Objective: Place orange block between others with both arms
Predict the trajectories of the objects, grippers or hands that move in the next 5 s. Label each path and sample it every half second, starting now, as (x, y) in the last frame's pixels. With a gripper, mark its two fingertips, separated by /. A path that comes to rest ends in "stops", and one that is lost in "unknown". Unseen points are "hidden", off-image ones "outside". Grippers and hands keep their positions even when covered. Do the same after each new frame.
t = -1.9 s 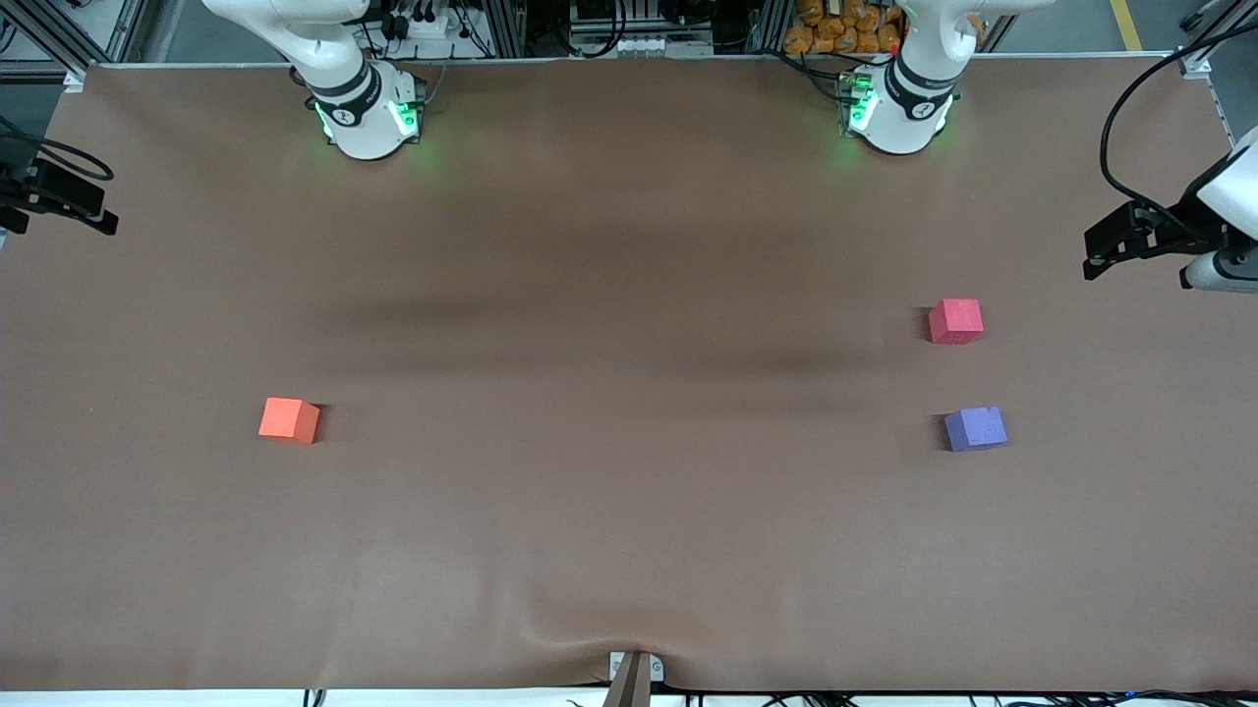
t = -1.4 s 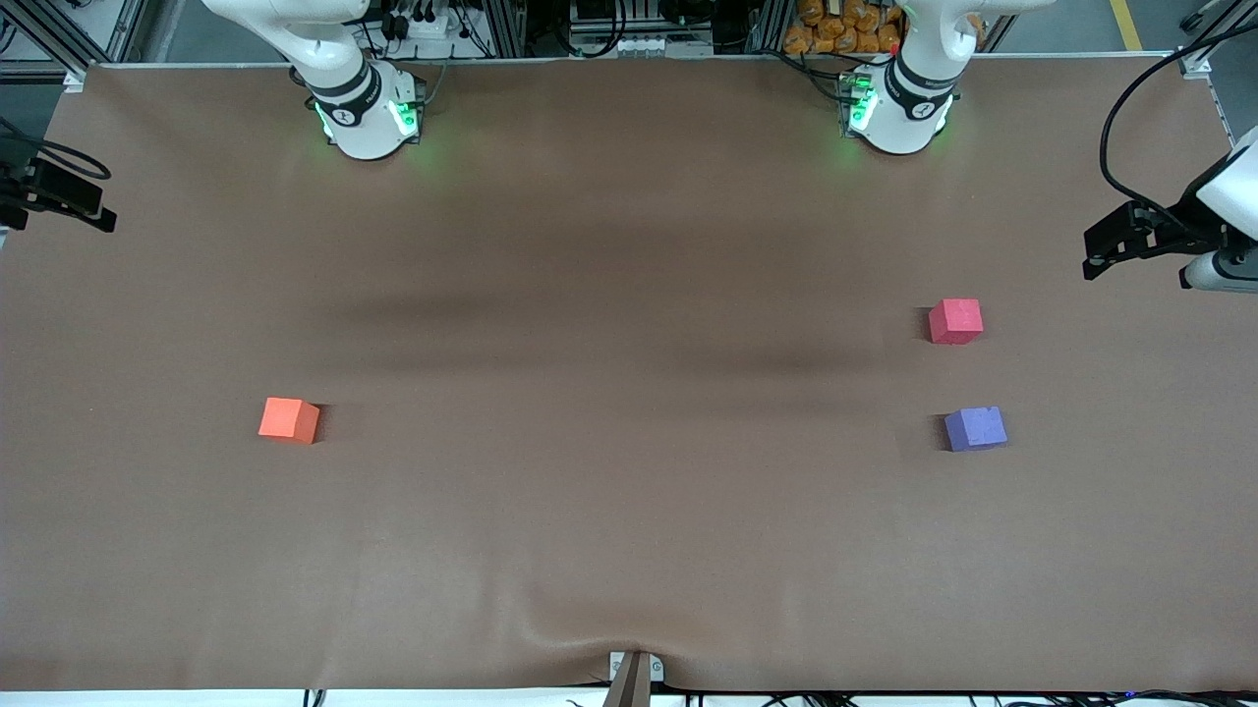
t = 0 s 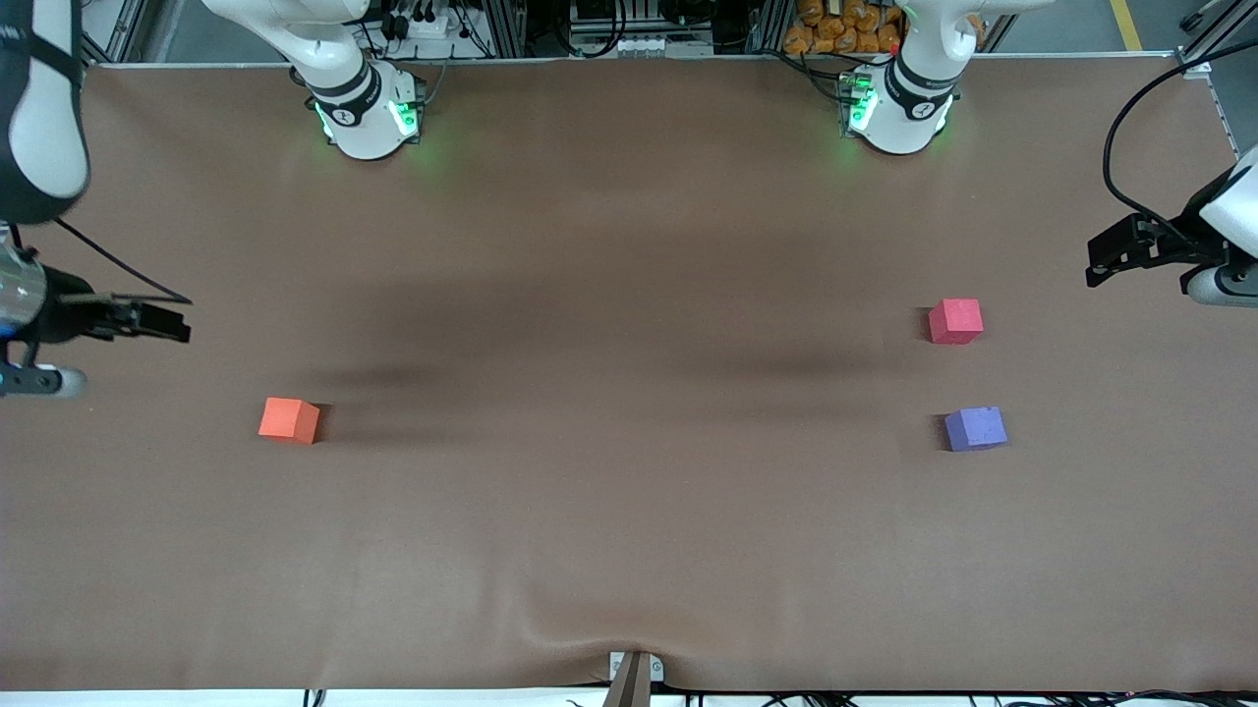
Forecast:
orange block: (289, 420) (289, 420) (289, 420) (289, 420) (289, 420) (289, 420) (289, 420) (290, 419) (311, 420) (422, 419) (555, 416)
robot's left gripper: (1092, 281)/(1179, 286) (1091, 281)/(1178, 286) (1090, 282)/(1177, 287) (1089, 282)/(1176, 287) (1089, 282)/(1176, 287) (1090, 282)/(1176, 288) (1088, 283)/(1174, 288) (1084, 286)/(1169, 292) (1084, 286)/(1169, 292) (1084, 286)/(1169, 292) (1074, 290)/(1156, 297)
robot's right gripper: (114, 332)/(184, 333) (168, 379)/(229, 381) (187, 414)/(244, 418) (220, 422)/(273, 425) (245, 420)/(296, 423) (253, 421)/(303, 424) (263, 418)/(312, 421) (276, 420)/(305, 422) (285, 419)/(316, 418) (422, 408)/(453, 403) (535, 411)/(565, 411)

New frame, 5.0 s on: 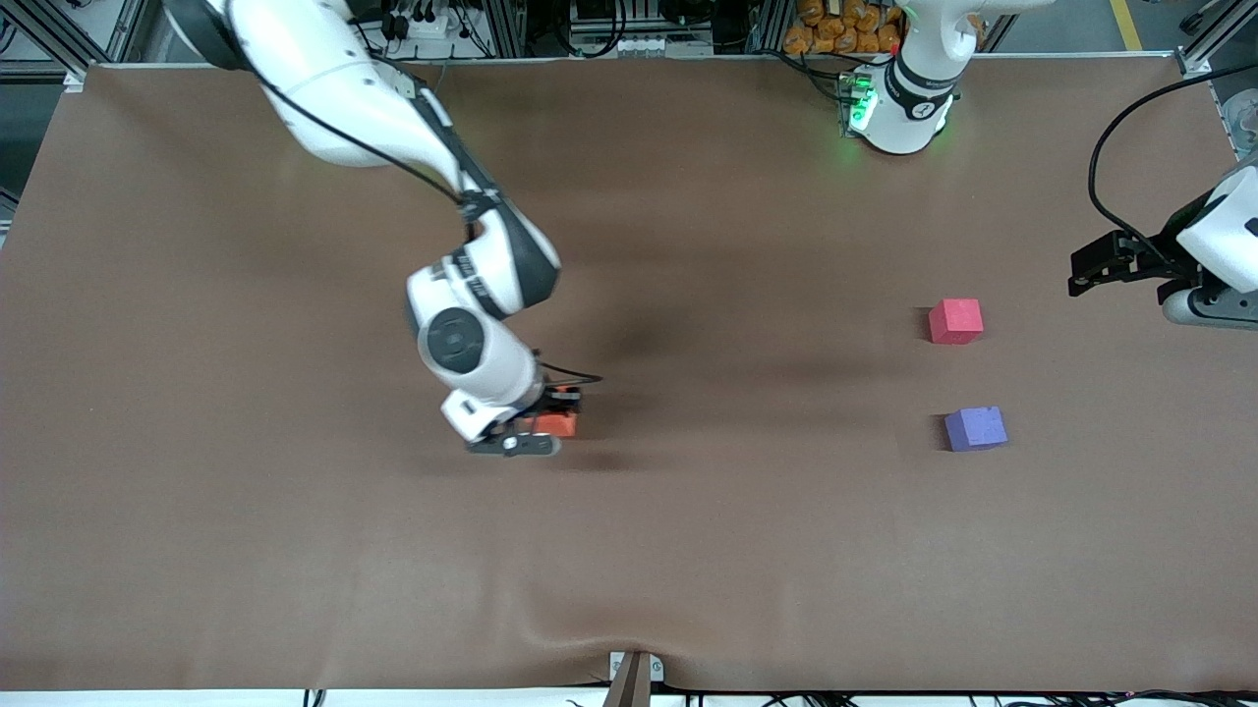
orange block: (554, 416) (604, 399) (615, 388) (625, 378) stops
robot's left gripper: (1074, 290)/(1157, 297) (1072, 292)/(1154, 298) (1072, 292)/(1154, 299) (1069, 295)/(1150, 301) (1062, 295)/(1143, 303) (1004, 314)/(1082, 319) (859, 334)/(932, 335) (739, 358)/(808, 359) (675, 375)/(737, 379) (623, 382)/(680, 382) (605, 381)/(659, 380)
robot's right gripper: (534, 411)/(564, 411) (590, 394)/(618, 396) (612, 370)/(640, 372) (601, 370)/(646, 372) (584, 380)/(637, 383) (481, 401)/(538, 409) (345, 425)/(406, 425) (209, 391)/(274, 390) (91, 323)/(164, 320) (57, 276)/(137, 271) (17, 255)/(104, 250)

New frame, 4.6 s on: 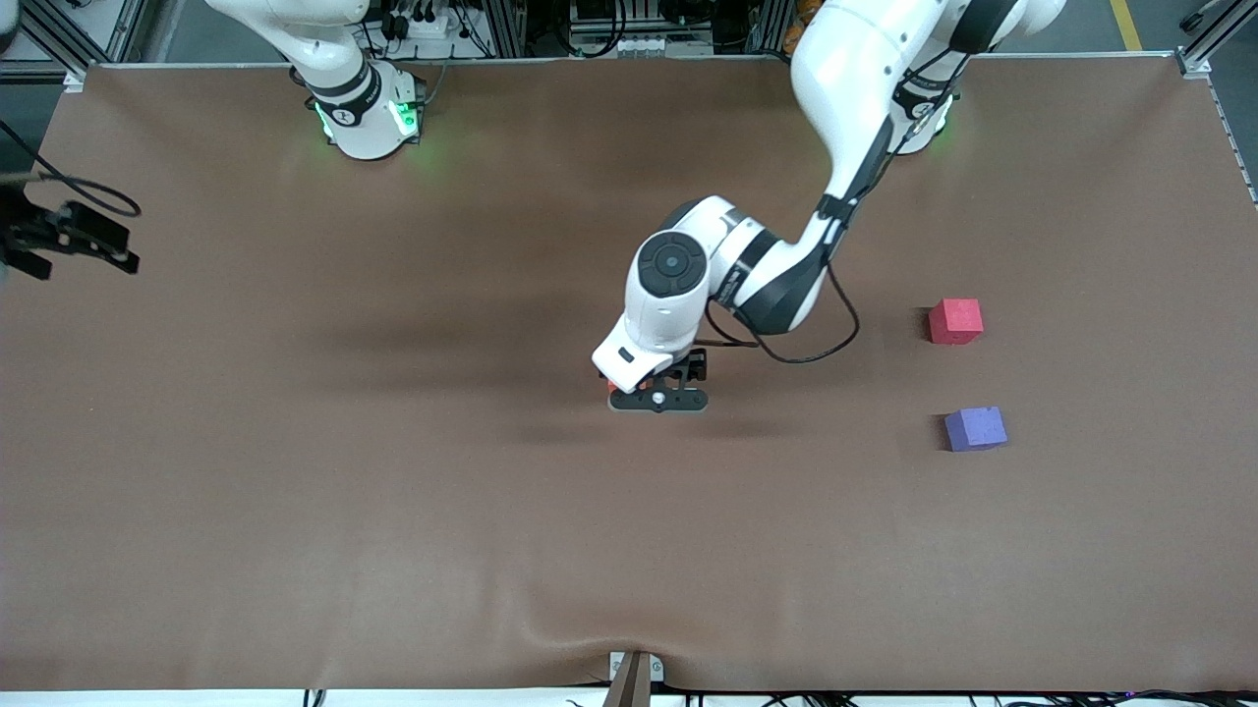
orange block: (627, 371) (627, 371) (627, 371) (627, 371) (627, 371) (647, 378) (728, 401) (845, 405) (934, 379) (977, 364) (987, 373)
robot's left gripper: (620, 381)/(677, 382) (603, 380)/(657, 379) (592, 375)/(644, 374) (594, 375)/(646, 375) (600, 373)/(646, 373) (622, 378)/(653, 378) (688, 398)/(720, 396) (826, 410)/(859, 408) (931, 373)/(963, 370) (962, 364)/(993, 361) (972, 374)/(1003, 372)
robot's right gripper: (51, 271)/(132, 265) (17, 256)/(104, 250) (22, 257)/(109, 250) (36, 258)/(123, 250) (29, 258)/(116, 250) (16, 256)/(104, 250) stops

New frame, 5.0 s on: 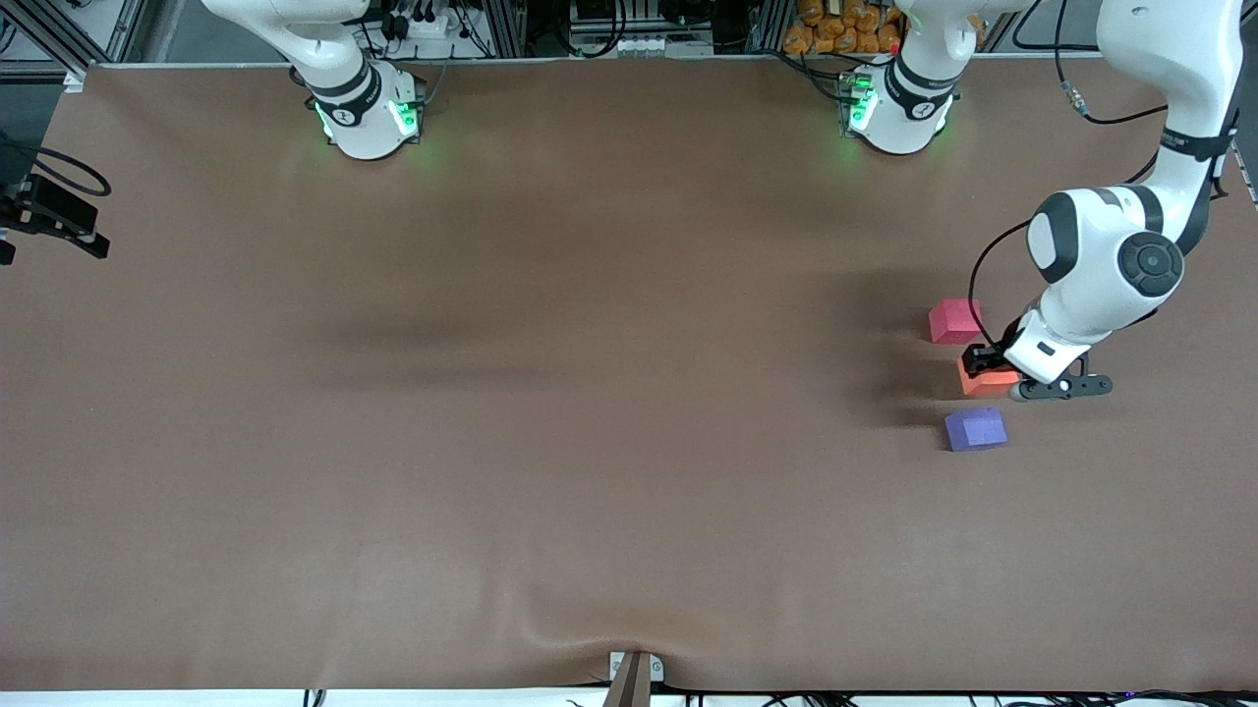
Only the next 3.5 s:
robot's left gripper: (973, 374)/(1003, 372) (959, 374)/(989, 373) (955, 378)/(984, 377) (948, 378)/(985, 378) (973, 384)/(1030, 383) (1031, 386)/(1102, 388) (1064, 371)/(1143, 374) (1087, 328)/(1174, 330)

